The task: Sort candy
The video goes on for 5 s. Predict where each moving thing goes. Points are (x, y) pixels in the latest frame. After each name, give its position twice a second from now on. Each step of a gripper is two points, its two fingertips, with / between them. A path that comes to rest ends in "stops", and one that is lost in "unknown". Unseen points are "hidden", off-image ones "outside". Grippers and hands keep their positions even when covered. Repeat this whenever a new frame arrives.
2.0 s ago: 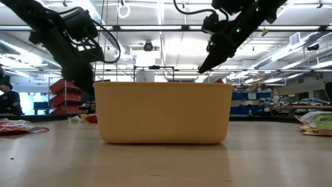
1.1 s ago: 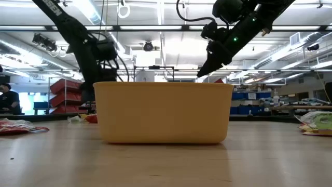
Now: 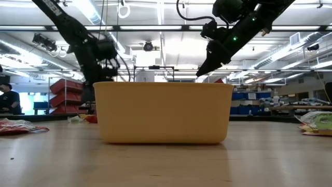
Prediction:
red candy packet: (94, 119) (94, 119) (94, 119) (94, 119) (94, 119) (94, 119) (94, 119) (94, 119) (94, 119) hidden (160, 75)
robot's left gripper: (107, 105)/(107, 105) (150, 73)/(150, 73) (163, 101)/(163, 101) (157, 109)/(154, 111) (156, 103)/(154, 104) (134, 81)/(134, 81) (99, 106)/(99, 107) (96, 113)/(94, 118) (94, 118)/(93, 119) (127, 93)/(127, 93) (161, 83)/(161, 83)

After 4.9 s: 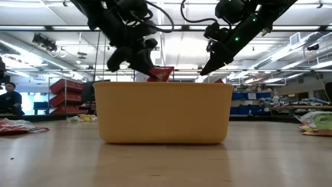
robot's left gripper: (158, 78)/(158, 78) (173, 101)/(173, 101) (176, 101)/(173, 106) (177, 91)/(174, 97) (164, 83)/(164, 83) (134, 75)/(134, 75) (113, 91)/(113, 91) (98, 101)/(99, 101) (101, 104)/(105, 105) (97, 119)/(101, 121) (111, 111)/(111, 111)
robot's right gripper: (201, 74)/(201, 74) (201, 74)/(201, 74) (201, 74)/(201, 74) (201, 74)/(201, 74) (182, 74)/(182, 74) (169, 95)/(169, 95) (171, 100)/(171, 100) (170, 99)/(170, 99) (165, 93)/(166, 94) (168, 84)/(169, 85) (180, 55)/(181, 56)

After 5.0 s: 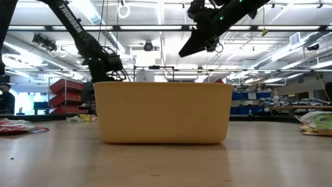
clear-wrapped green candy: (74, 119) (74, 119) (74, 119) (74, 119) (74, 119) (74, 119) (74, 119) (74, 119) (74, 119) (77, 119) (92, 111)
robot's left gripper: (111, 111)/(111, 111) (147, 92)/(147, 92) (158, 89)/(158, 89) (161, 105)/(161, 105) (158, 109)/(158, 109) (159, 94)/(159, 94) (124, 82)/(124, 82) (78, 96)/(79, 96) (73, 107)/(75, 110) (72, 119)/(73, 122) (84, 110)/(84, 110)
robot's right gripper: (180, 55)/(181, 56) (195, 60)/(197, 60) (195, 61)/(197, 61) (194, 61)/(196, 60) (194, 61)/(196, 60) (194, 61)/(195, 60) (191, 72)/(191, 72) (188, 68)/(188, 68) stops

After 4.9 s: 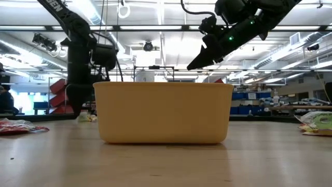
clear-wrapped green candy: (82, 117) (133, 85) hidden hidden hidden hidden hidden hidden hidden hidden hidden
yellow candy packet: (89, 118) (89, 118) (89, 118) (89, 118) (89, 118) (89, 118) (89, 118) (89, 118) (90, 118) (94, 115) (102, 91)
robot's left gripper: (78, 114)/(78, 114) (132, 83)/(132, 83) (156, 90)/(156, 90) (155, 104)/(156, 104) (147, 94)/(148, 94) (108, 101)/(108, 101) (85, 106)/(87, 107) (78, 109)/(81, 112) (80, 114)/(82, 118) (82, 113)/(82, 113) (94, 90)/(94, 90)

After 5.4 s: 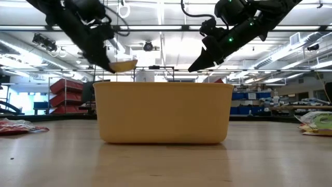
yellow candy packet: (123, 66) (132, 61) (142, 71) hidden hidden hidden hidden hidden hidden hidden hidden
robot's left gripper: (116, 72)/(116, 72) (142, 69)/(142, 69) (146, 74)/(146, 74) (148, 107)/(148, 107) (161, 98)/(159, 99) (173, 85)/(165, 89) (140, 76)/(140, 76) (104, 100)/(104, 100) (102, 113)/(105, 115) (101, 122)/(104, 124) (103, 112)/(103, 112)

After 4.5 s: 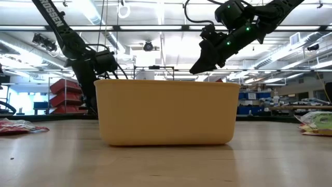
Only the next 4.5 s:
yellow plastic bin: (167, 112) (167, 112) (167, 112) (167, 112) (167, 112) (177, 113) stops
robot's left gripper: (101, 122)/(104, 124) (103, 112)/(103, 112) (120, 84)/(120, 84) (144, 52)/(144, 52) (163, 102)/(163, 102) (180, 84)/(175, 87) (165, 57)/(164, 57) (57, 49)/(57, 49) (3, 61)/(2, 60) (12, 83)/(12, 83)
robot's right gripper: (190, 72)/(193, 72) (190, 72)/(193, 72) (190, 72)/(193, 72) (190, 72)/(193, 72) (190, 71)/(192, 72) (190, 71)/(192, 72) (189, 70)/(189, 71) (197, 45)/(197, 45) (185, 69)/(185, 69) (188, 64)/(188, 67)

